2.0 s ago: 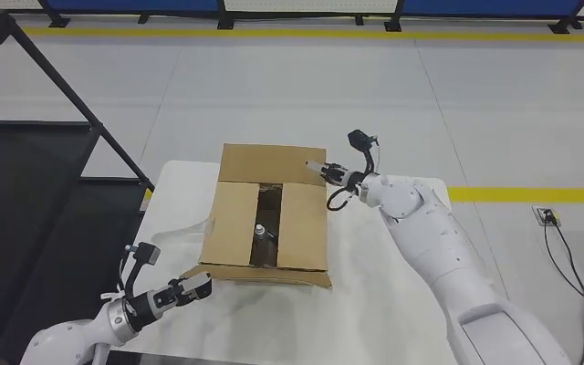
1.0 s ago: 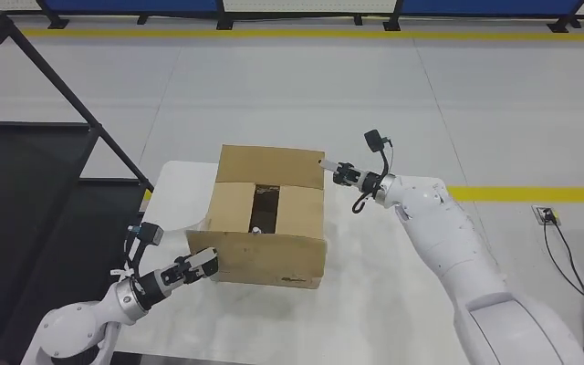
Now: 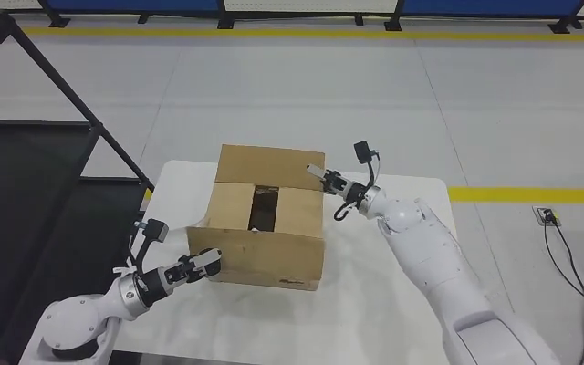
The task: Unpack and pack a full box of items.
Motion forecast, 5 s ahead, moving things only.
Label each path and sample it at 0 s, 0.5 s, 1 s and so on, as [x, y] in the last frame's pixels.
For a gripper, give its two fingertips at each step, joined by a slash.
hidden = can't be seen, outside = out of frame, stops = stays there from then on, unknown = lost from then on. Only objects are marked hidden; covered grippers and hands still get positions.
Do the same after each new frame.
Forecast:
clear tape strip: [178, 232] [178, 232] [178, 232] [178, 232] [178, 232] [178, 232] [178, 232] [178, 232] [175, 228] [167, 219] [171, 206]
robot's left gripper: [217, 258]/[218, 252] [223, 253]/[226, 245] [232, 244]/[246, 235] [232, 232]/[253, 225] [233, 224]/[257, 218] [205, 209]/[220, 198] [171, 230]/[176, 206] [176, 248]/[177, 218] [190, 244]/[186, 211] [192, 220]/[173, 190] [177, 203]/[157, 181]
robot's right gripper: [308, 166]/[322, 180] [321, 162]/[325, 173] [322, 170]/[322, 178] [309, 176]/[314, 199] [296, 198]/[305, 220] [295, 205]/[304, 228] [295, 206]/[304, 228] [293, 202]/[302, 224] [283, 204]/[295, 225] stops

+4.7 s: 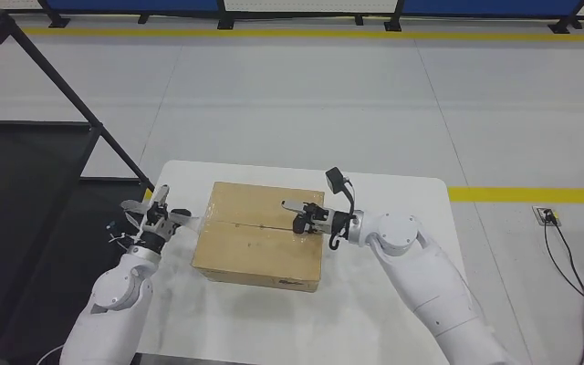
clear tape strip: [164, 215] [176, 199] [187, 183] [230, 196] [249, 208] [250, 207] [250, 208] [250, 208] [250, 209] [251, 214] [254, 223]
robot's left gripper: [184, 212]/[164, 185] [175, 198]/[158, 179] [185, 195]/[177, 180] [210, 199]/[211, 187] [219, 204]/[222, 192] [214, 204]/[214, 191] [208, 202]/[206, 190] [206, 200]/[204, 187] [207, 202]/[206, 189] [214, 209]/[215, 198] [219, 211]/[222, 199]
robot's right gripper: [284, 201]/[296, 223] [286, 201]/[297, 223] [290, 202]/[299, 224] [294, 202]/[302, 223] [296, 190]/[306, 210] [287, 176]/[311, 200] [285, 171]/[309, 200] [289, 183]/[294, 190] [285, 187]/[285, 187] [287, 203]/[287, 204] [295, 214]/[295, 214]

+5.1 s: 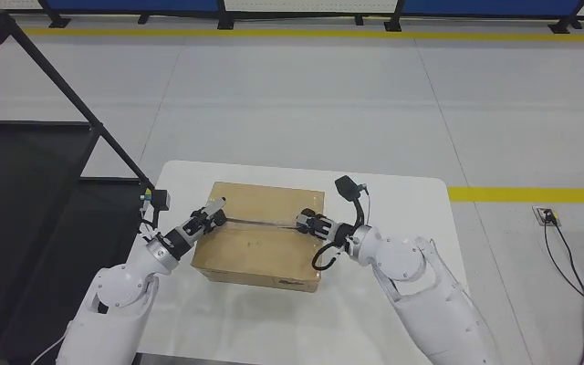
brown cardboard box: [261, 236] [261, 236] [261, 236] [261, 236] [261, 236] [261, 236] [261, 236] [266, 237] [275, 238] [284, 239] [287, 239]
clear tape strip: [255, 224] [255, 227] [257, 227] [258, 227] [258, 228] [258, 229] [258, 229] [264, 230] [273, 231] [282, 232] [286, 233]
robot's left gripper: [220, 211]/[223, 199] [221, 212]/[225, 200] [222, 212]/[225, 200] [222, 212]/[225, 200] [222, 210]/[225, 198] [215, 208]/[217, 195] [186, 211]/[183, 193] [207, 218]/[209, 196] [222, 218]/[227, 199] [225, 217]/[231, 198] [219, 213]/[223, 194]
robot's right gripper: [296, 216]/[296, 216] [292, 217]/[305, 221] [302, 204]/[318, 210] [289, 199]/[290, 200] [284, 219]/[285, 219] [283, 221]/[283, 221] [262, 223]/[262, 223] [254, 221]/[254, 221] [254, 221]/[254, 221] [248, 228]/[248, 228] [268, 225]/[269, 225]

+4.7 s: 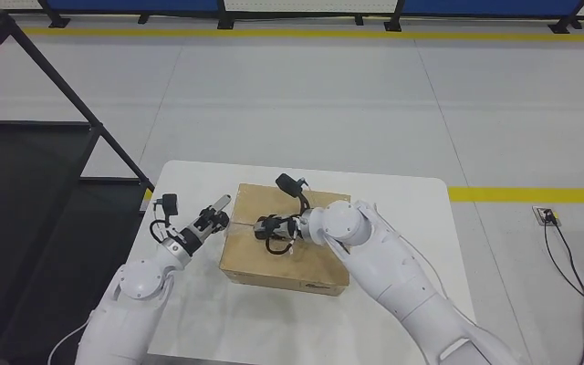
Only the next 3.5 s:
robot's left gripper: [224, 215]/[228, 196] [217, 212]/[220, 193] [208, 212]/[209, 193] [197, 218]/[196, 198] [195, 219]/[191, 199] [203, 215]/[203, 195] [201, 214]/[201, 195] [193, 212]/[191, 193]
robot's right gripper: [254, 227]/[254, 227] [278, 229]/[279, 229] [303, 224]/[304, 224] [284, 220]/[285, 220] [268, 225]/[269, 225] [296, 227]/[297, 227] [327, 229]/[327, 229] [363, 217]/[367, 222]

